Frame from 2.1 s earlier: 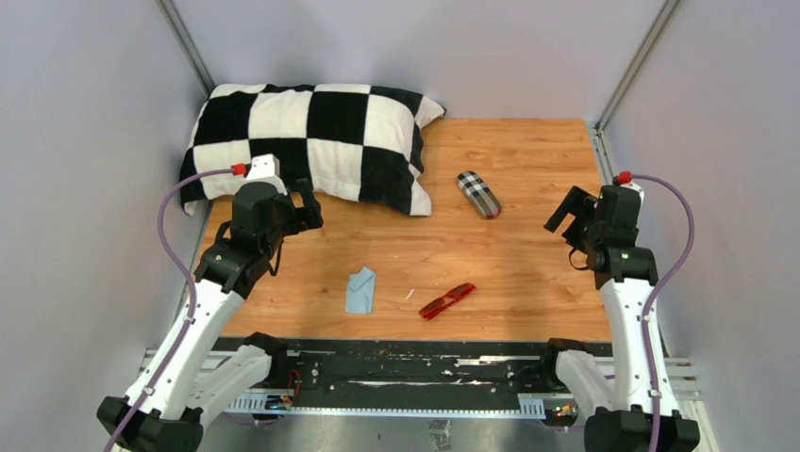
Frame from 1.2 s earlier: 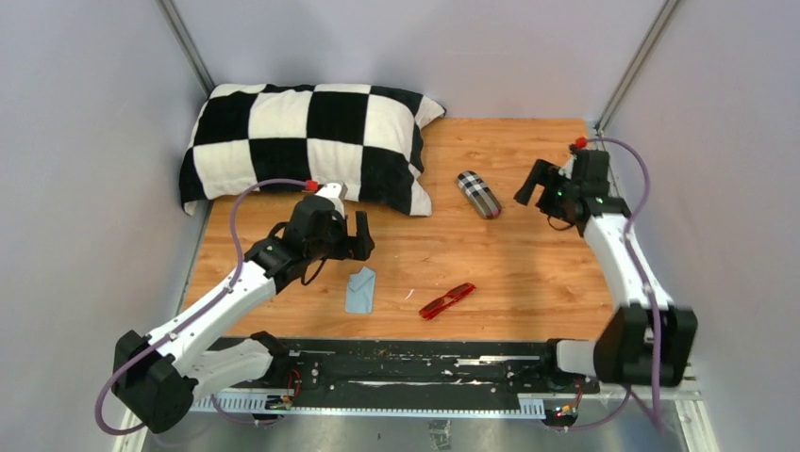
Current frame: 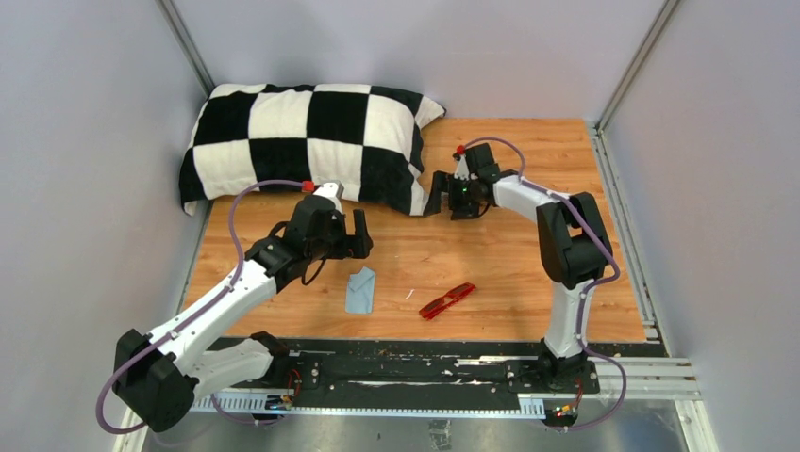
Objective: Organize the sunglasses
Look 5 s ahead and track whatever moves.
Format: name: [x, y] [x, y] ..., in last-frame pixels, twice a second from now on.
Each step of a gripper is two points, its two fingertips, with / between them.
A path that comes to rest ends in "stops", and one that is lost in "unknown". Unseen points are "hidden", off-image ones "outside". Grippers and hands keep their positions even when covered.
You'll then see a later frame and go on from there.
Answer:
plaid glasses case: hidden [471, 196] [471, 196] [470, 196] [469, 197] [465, 201] [456, 203] [450, 204] stops
robot's left gripper: [337, 241]/[371, 242] [337, 241]/[372, 242] [336, 245]/[371, 245] [336, 247]/[371, 245] [329, 247]/[364, 244] [361, 232]/[392, 228] [415, 210]/[430, 208] [435, 205]/[431, 196] [434, 207]/[433, 199] stops
robot's right gripper: [425, 213]/[451, 218] [442, 198]/[472, 193] [458, 211]/[485, 197] [459, 208]/[483, 196] [459, 204]/[478, 199] [456, 209]/[473, 213] [449, 213]/[457, 219] [448, 212]/[451, 218] stops

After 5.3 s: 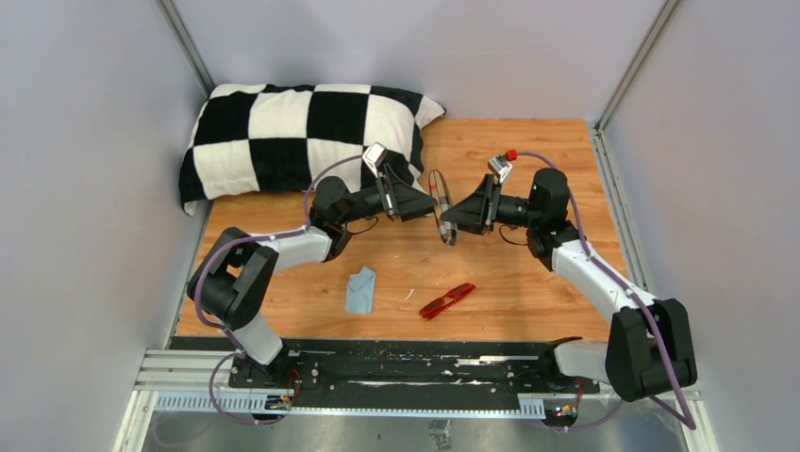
plaid glasses case: [442, 207] [442, 206] [439, 206] [439, 206] [438, 206] [434, 202] [430, 195] [428, 192] [431, 193] [429, 249] [411, 284]
red sunglasses: [446, 300] [446, 300] [446, 300] [446, 300] [446, 300] [446, 300] [446, 300] [446, 300] [446, 300] [451, 302] [469, 310]
robot's left gripper: [436, 208]/[437, 201] [437, 207]/[436, 198] [437, 206]/[436, 198] [438, 205]/[437, 198] [437, 205]/[436, 198] [430, 199]/[428, 191] [422, 194]/[418, 188] [420, 193]/[416, 188] [417, 192]/[410, 191] [413, 197]/[413, 197] [418, 200]/[418, 200]
robot's right gripper: [441, 217]/[443, 223] [440, 217]/[442, 223] [438, 216]/[440, 223] [438, 214]/[439, 222] [437, 213]/[437, 221] [438, 205]/[432, 215] [438, 194]/[430, 206] [439, 191]/[430, 204] [440, 188]/[430, 205] [439, 191]/[430, 206] [432, 206]/[432, 218]

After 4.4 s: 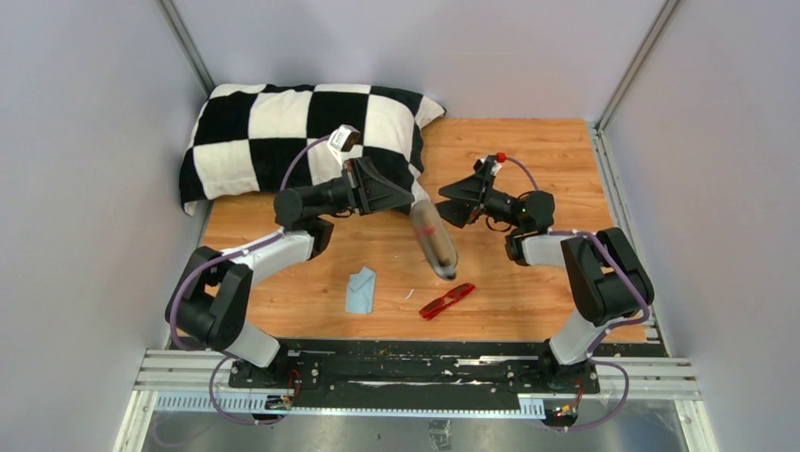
plaid glasses case: [434, 240] [416, 275] [401, 302] [397, 304] [395, 305] [396, 305] [396, 305] [396, 305] [396, 305] [396, 303] [402, 290]
red sunglasses: [446, 300] [464, 308] [478, 315] [478, 315] [478, 315] [479, 313] [499, 299] [514, 288] stops
robot's left gripper: [413, 196]/[413, 197] [421, 195]/[421, 195] [397, 224]/[401, 224] [381, 266]/[403, 277] [372, 252]/[396, 266] [375, 251]/[400, 264] [377, 251]/[401, 263] [375, 250]/[399, 262] [354, 233]/[380, 237] [339, 228]/[365, 226] [339, 232]/[365, 230]
robot's right gripper: [438, 190]/[429, 207] [435, 198]/[430, 210] [446, 238]/[463, 243] [472, 280]/[497, 283] [464, 304]/[494, 309] [468, 310]/[485, 312] [485, 295]/[497, 297] [500, 280]/[528, 287] [441, 275]/[464, 268] [410, 313]/[420, 306] [430, 287]/[430, 287]

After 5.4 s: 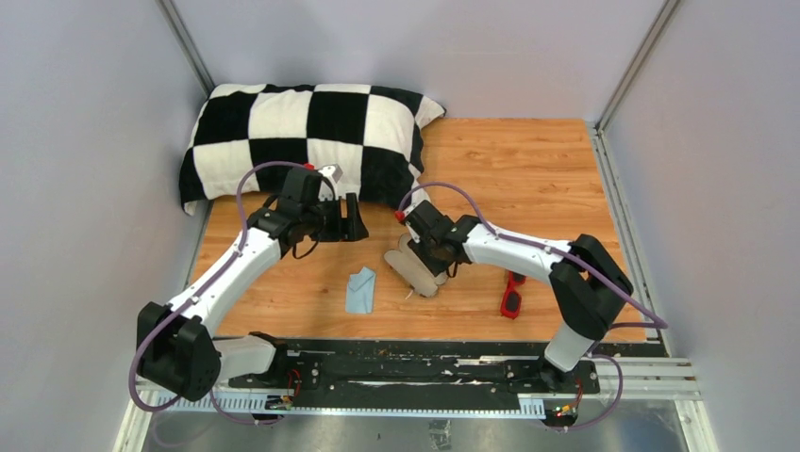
robot's left gripper: [342, 234]/[368, 233] [352, 236]/[378, 236] [372, 229]/[397, 230] [371, 249]/[396, 253] [375, 266]/[400, 274] [378, 252]/[405, 260] [377, 261]/[403, 268] [380, 245]/[405, 251] [403, 215]/[426, 223] [378, 221]/[404, 227] [347, 255]/[374, 258]
robot's right gripper: [434, 268]/[442, 261] [439, 255]/[461, 243] [466, 250]/[492, 245] [468, 251]/[494, 246] [470, 250]/[496, 246] [466, 252]/[492, 248] [450, 269]/[474, 264] [450, 271]/[473, 267] [454, 269]/[478, 265] [443, 261]/[466, 254] [424, 252]/[437, 247]

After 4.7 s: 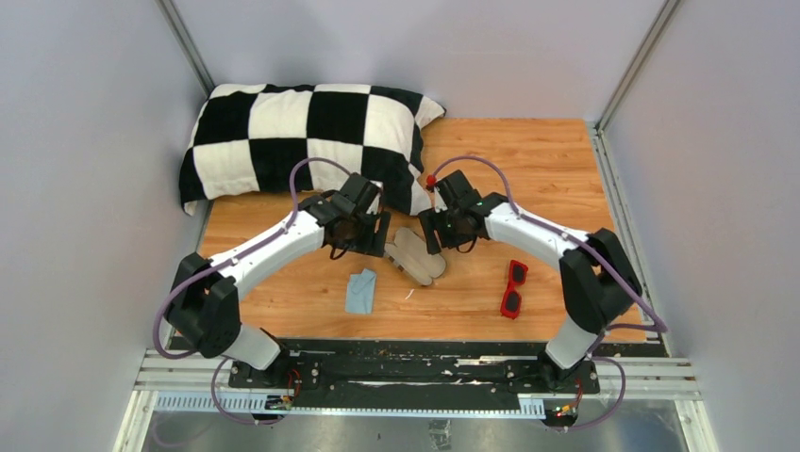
plaid glasses case: [415, 257] [414, 255] [426, 257] [447, 239] [460, 227] stops
light blue cloth: [360, 291] [360, 291] [360, 291] [360, 291] [360, 291] [360, 291] [361, 291] [371, 293] [391, 293] stops
robot's left gripper: [355, 248]/[382, 253] [352, 259]/[378, 262] [368, 249]/[393, 252] [348, 254]/[374, 256] [342, 273]/[367, 275] [347, 276]/[365, 278] [362, 280]/[364, 280] [386, 278]/[386, 278] [400, 263]/[421, 267] [347, 292]/[367, 292] [360, 295]/[371, 293]
robot's right gripper: [429, 251]/[450, 243] [426, 251]/[429, 250] [442, 262]/[444, 262] [459, 249]/[461, 250] [475, 237]/[481, 239] [471, 217]/[492, 224] [484, 218]/[504, 224] [487, 222]/[507, 228] [487, 231]/[507, 236] [427, 286]/[442, 281] [420, 289]/[434, 284]

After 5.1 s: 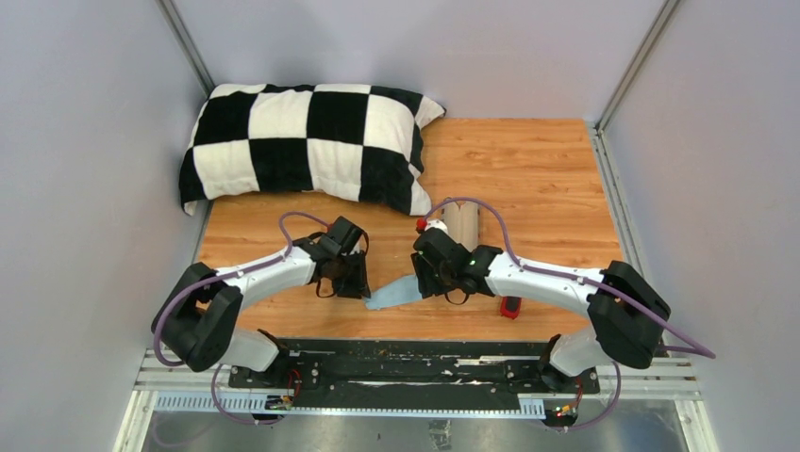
robot's left gripper: [362, 296]/[370, 294] [367, 295]/[367, 295] [367, 295]/[368, 295] [368, 295]/[369, 295] [371, 286]/[371, 286] [369, 274]/[369, 274] [368, 269]/[368, 269] [369, 279]/[369, 279] stops
robot's right gripper: [420, 289]/[435, 284] [417, 290]/[431, 285] [409, 291]/[418, 289] [411, 291]/[411, 291] [410, 286]/[410, 286] [406, 275]/[406, 275] stops

